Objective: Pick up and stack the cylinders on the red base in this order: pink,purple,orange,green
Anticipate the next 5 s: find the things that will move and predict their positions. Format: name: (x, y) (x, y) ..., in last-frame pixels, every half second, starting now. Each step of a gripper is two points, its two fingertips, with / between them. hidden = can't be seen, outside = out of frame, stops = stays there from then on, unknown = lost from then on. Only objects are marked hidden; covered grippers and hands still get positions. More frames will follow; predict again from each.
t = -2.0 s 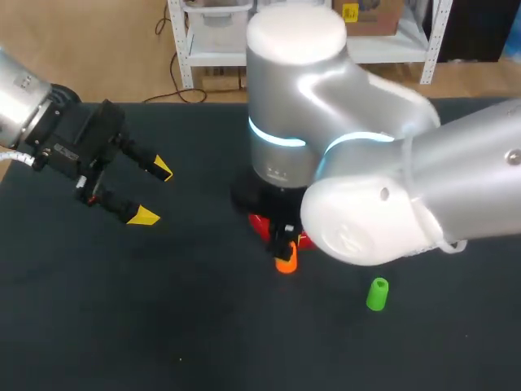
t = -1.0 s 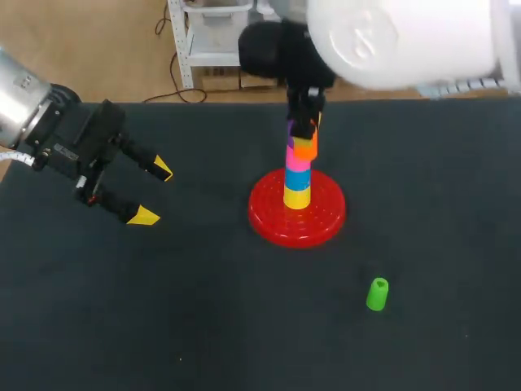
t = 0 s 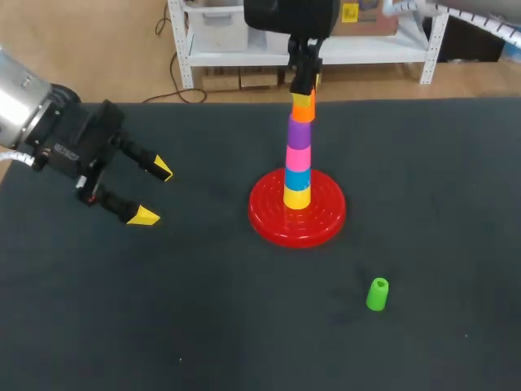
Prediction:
robot's right gripper: (304, 103)/(309, 92) (300, 105)/(305, 94) (300, 109)/(305, 98) (300, 107)/(305, 96) (296, 111)/(312, 79) (336, 155)/(367, 116) (368, 219)/(401, 179) (364, 251)/(394, 215) (364, 276)/(395, 239) (367, 294)/(399, 258) (365, 295)/(397, 261)

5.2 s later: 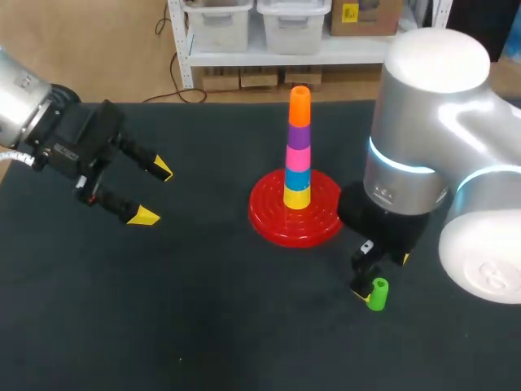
green cylinder: (378, 294) (378, 294) (378, 294) (378, 294) (378, 293) (380, 289) (379, 283) (388, 240) (371, 164) (345, 112) (327, 90)
robot's right gripper: (365, 295)/(397, 261) (365, 299)/(397, 266) (363, 301)/(395, 268) (361, 303)/(394, 271) (367, 298)/(389, 276) (372, 291)/(381, 281) (371, 285)/(380, 275) (378, 244)/(388, 233) (366, 162)/(373, 150) (335, 114)/(341, 102) (320, 88)/(326, 77)

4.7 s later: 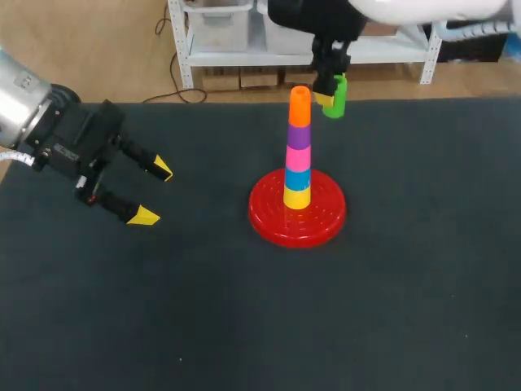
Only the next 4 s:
green cylinder: (335, 97) (322, 85) (308, 74) (302, 71) (303, 73) (303, 74) stops
robot's right gripper: (328, 101)/(334, 90) (315, 79)/(321, 68) (300, 77)/(305, 66) (295, 76)/(300, 66) (297, 80)/(301, 70) (294, 77)/(298, 67) (295, 83)/(299, 73) stops

